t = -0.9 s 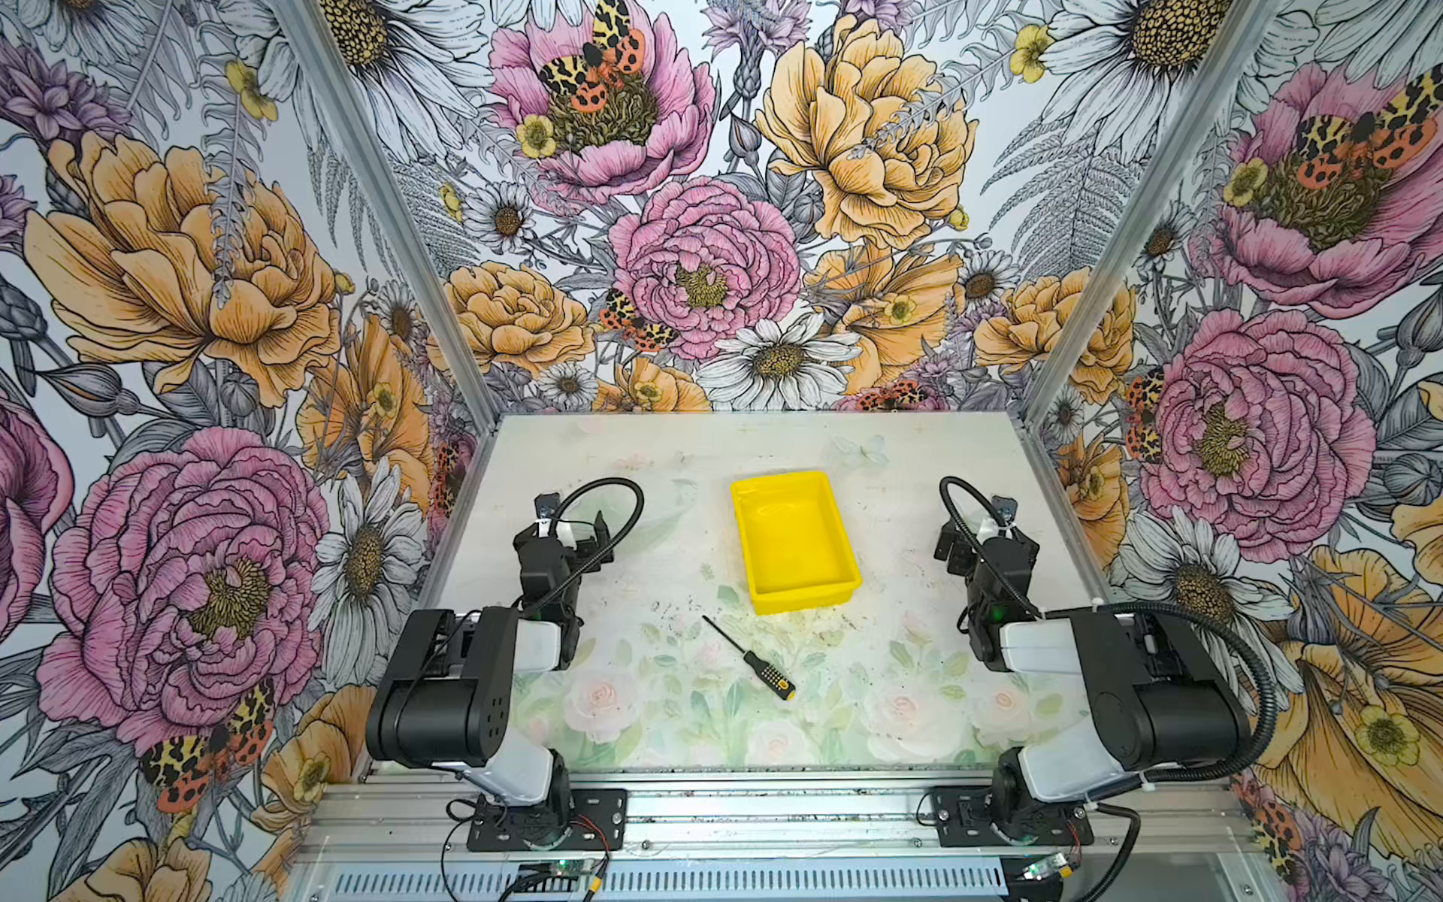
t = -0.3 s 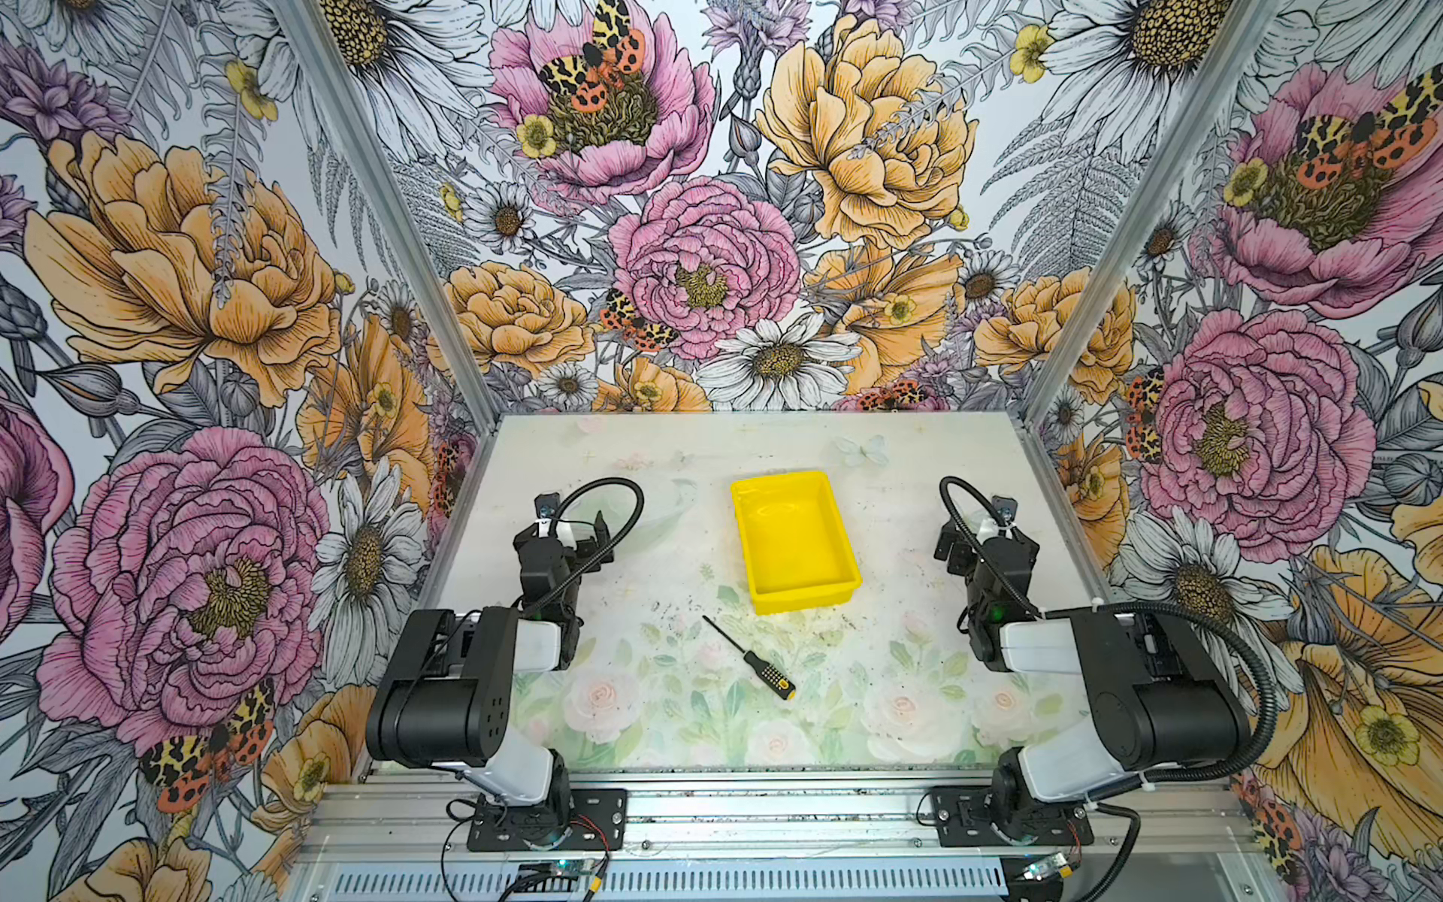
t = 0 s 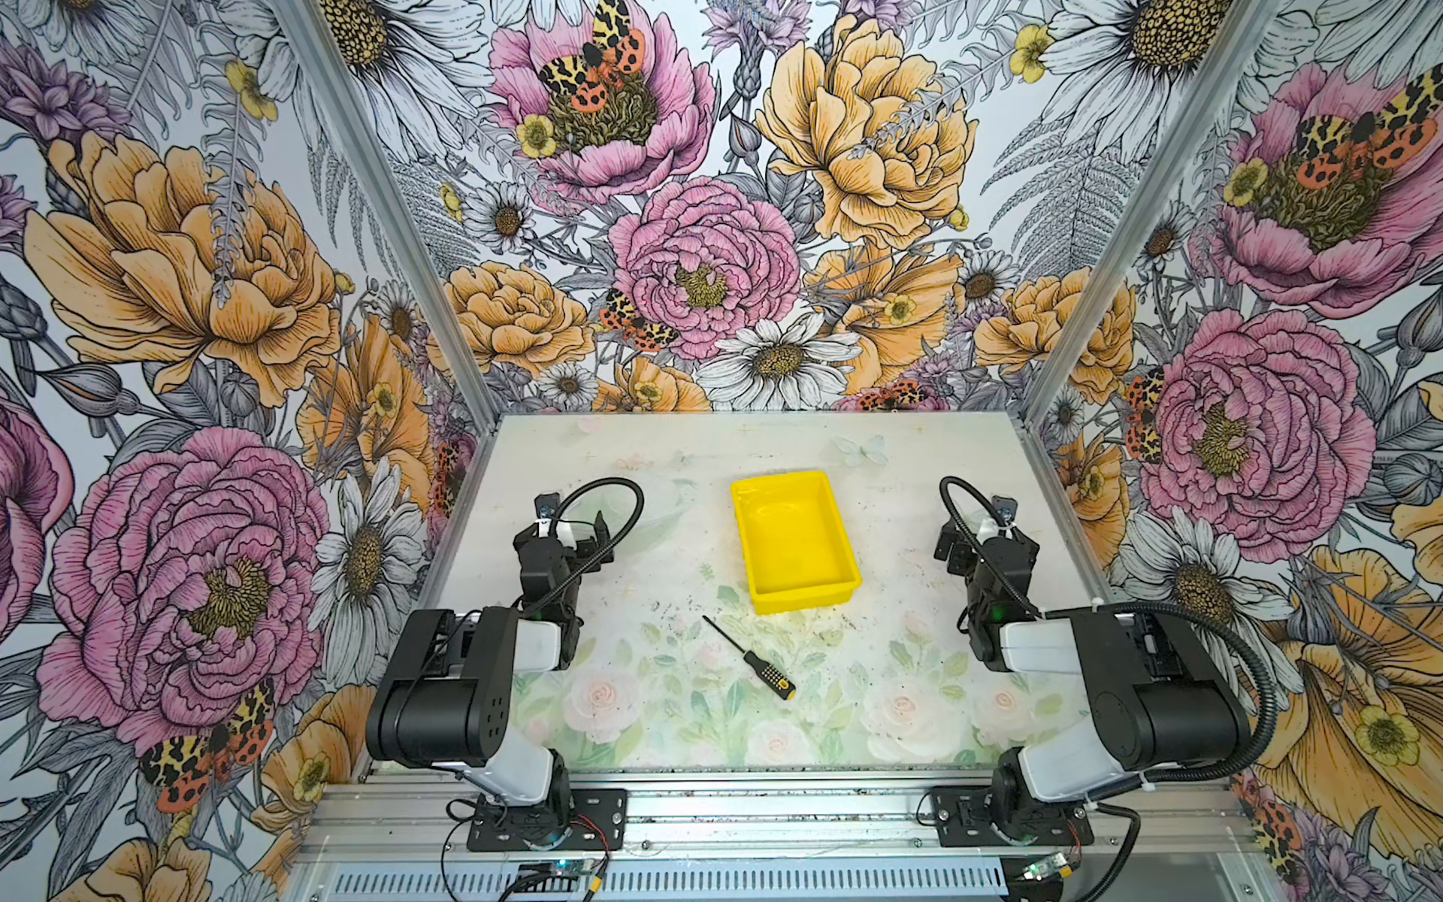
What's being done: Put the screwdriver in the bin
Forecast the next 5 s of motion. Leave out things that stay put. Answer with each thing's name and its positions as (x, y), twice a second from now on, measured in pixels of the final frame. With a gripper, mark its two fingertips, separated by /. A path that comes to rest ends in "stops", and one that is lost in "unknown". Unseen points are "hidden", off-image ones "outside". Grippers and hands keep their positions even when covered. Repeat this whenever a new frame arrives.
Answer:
black and yellow screwdriver: (753, 658) (753, 658) (753, 658) (753, 658) (753, 658) (753, 658) (753, 659) (755, 663) (752, 665) (734, 659) (737, 581)
left gripper: (537, 525)/(600, 521) (534, 525)/(598, 521) (543, 507)/(604, 503) (608, 535)/(650, 539) (696, 580)/(732, 579) (737, 624)/(776, 618) (744, 654)/(786, 647) (743, 667)/(781, 660) (740, 675)/(770, 671) (725, 670)/(745, 670) (728, 594)/(749, 592)

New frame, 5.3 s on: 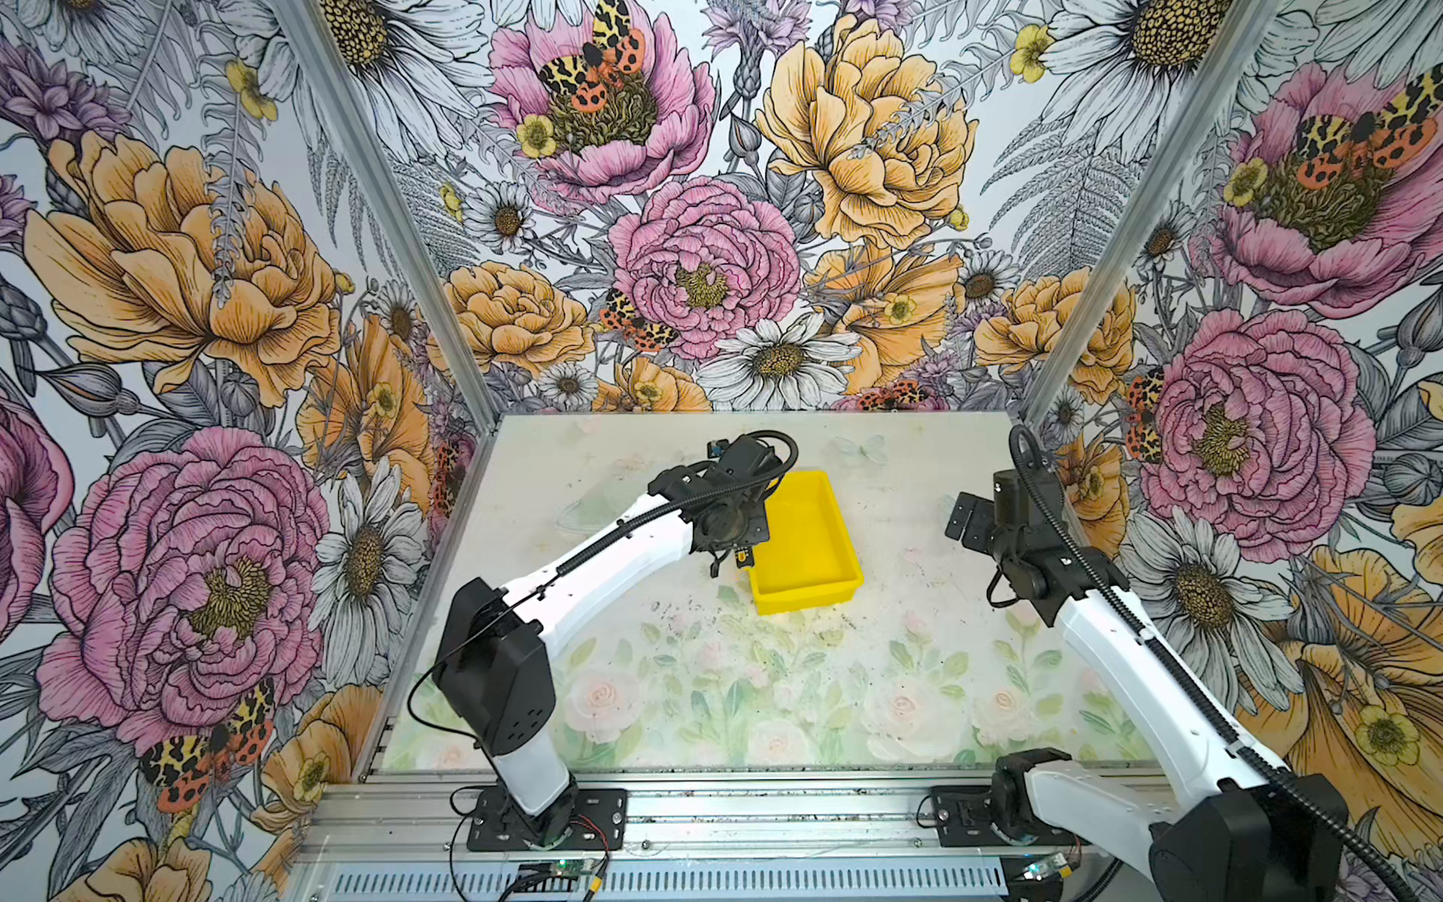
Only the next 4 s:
black and yellow screwdriver: (744, 525) (774, 524) (779, 538) (786, 546) stops
left gripper: (735, 539)/(755, 537) (765, 538)/(785, 535) (767, 542)/(797, 538) (732, 526)/(774, 519) (651, 514)/(690, 507) (579, 525)/(632, 516) (538, 531)/(608, 520) stops
right gripper: (952, 516)/(985, 528) (952, 513)/(985, 525) (955, 510)/(989, 521) (966, 515)/(1000, 528) (974, 545)/(1010, 557) (965, 563)/(1010, 570) (949, 548)/(1004, 547) (944, 539)/(1001, 537) (943, 534)/(999, 532)

